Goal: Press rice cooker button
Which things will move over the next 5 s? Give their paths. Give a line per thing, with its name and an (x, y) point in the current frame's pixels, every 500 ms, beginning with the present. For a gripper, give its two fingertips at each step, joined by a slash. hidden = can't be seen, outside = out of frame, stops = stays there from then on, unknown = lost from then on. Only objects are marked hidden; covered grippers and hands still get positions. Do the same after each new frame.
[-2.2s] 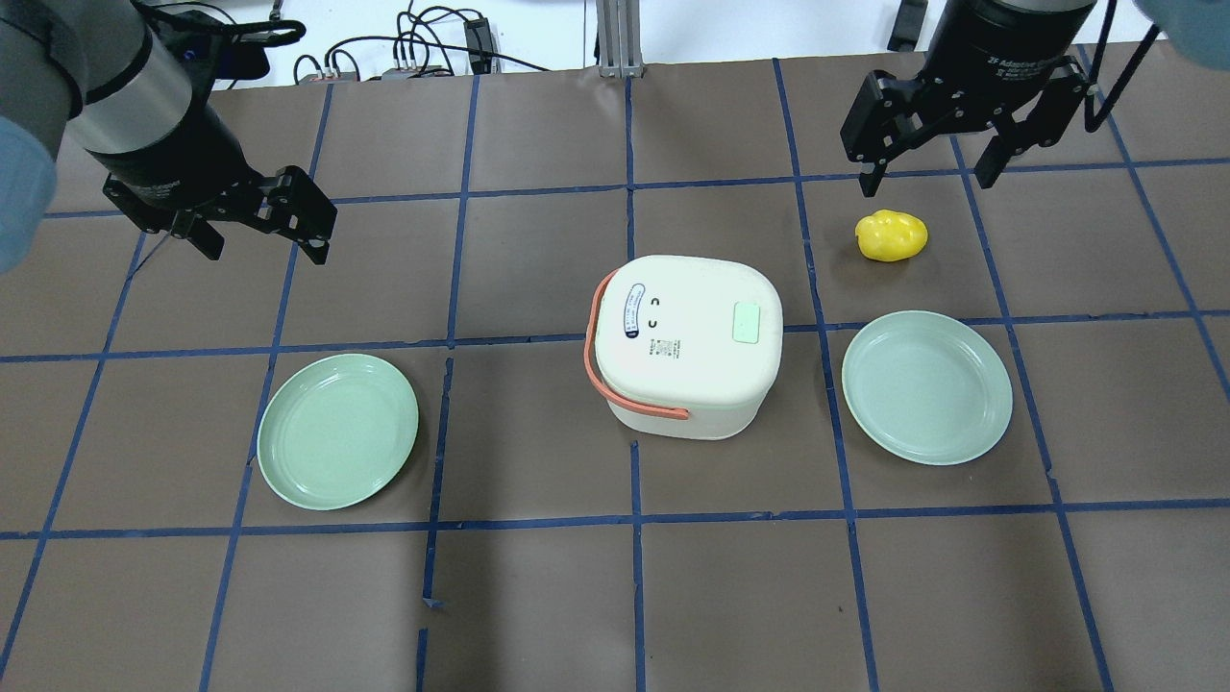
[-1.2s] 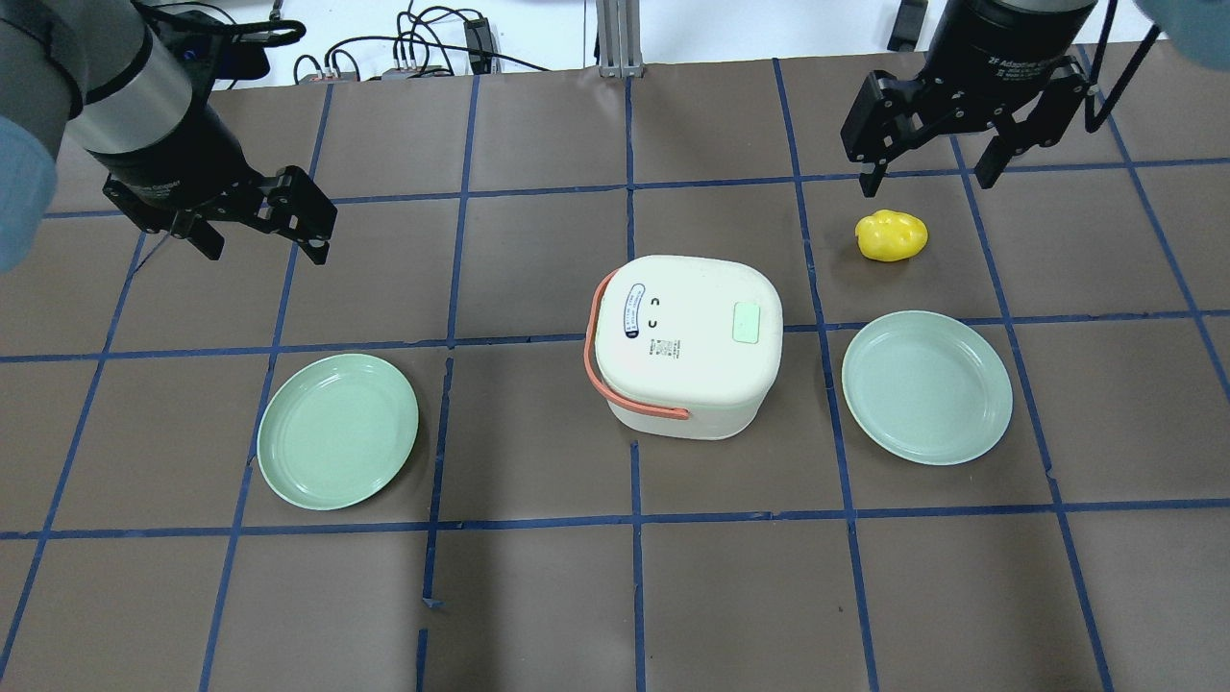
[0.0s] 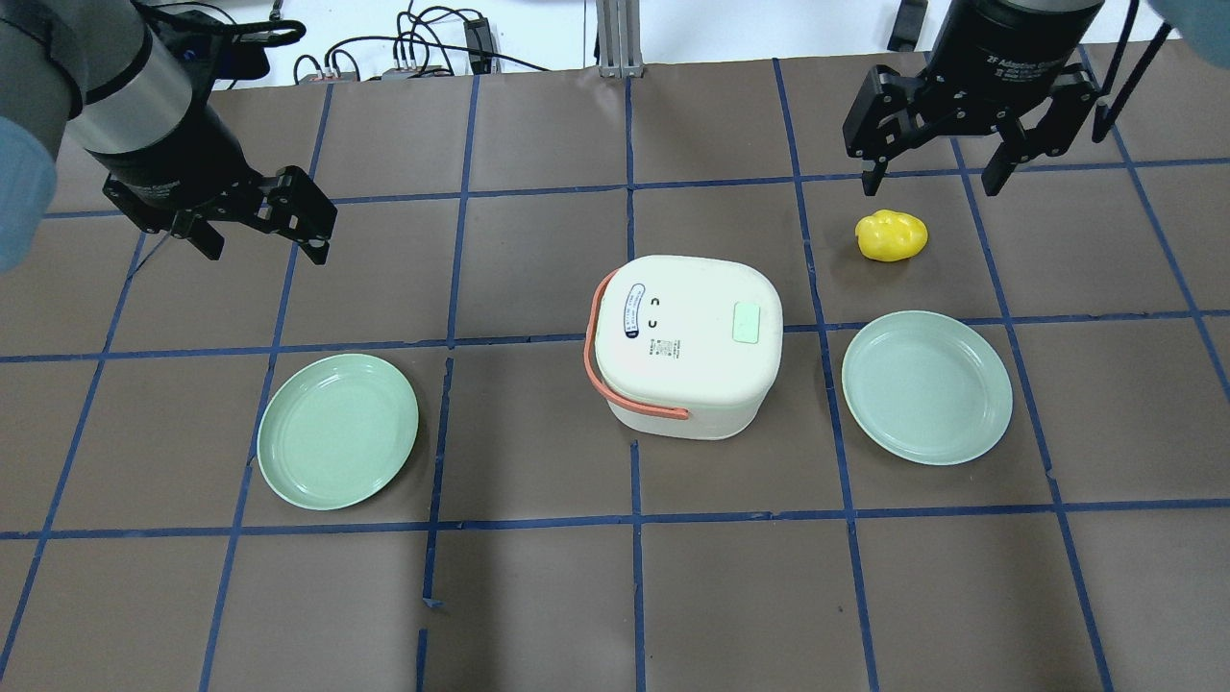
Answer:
robot's right gripper: (872, 184)/(983, 183) (871, 202)/(983, 201) (870, 211)/(977, 211) (866, 225)/(921, 229) (815, 268)/(816, 268) (766, 295)/(766, 295) (757, 296)/(757, 296) stops

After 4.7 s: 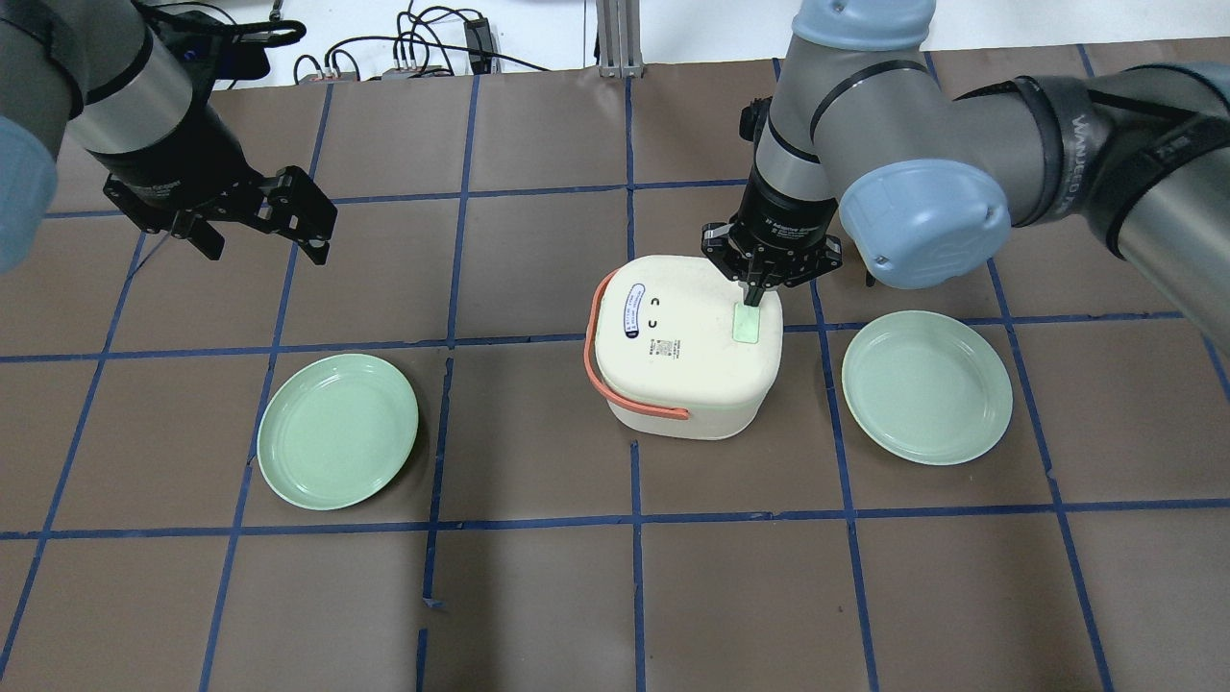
white rice cooker lid: (688, 329) (688, 329) (686, 321) (684, 312) (683, 303) (626, 277) (609, 269) stops
robot's right gripper: (751, 293)/(752, 293) (750, 305)/(751, 305) (751, 312)/(751, 312) (748, 301)/(748, 301) (759, 246)/(767, 247) (830, 198)/(849, 198) (874, 171)/(961, 168) (871, 161)/(980, 155) stops

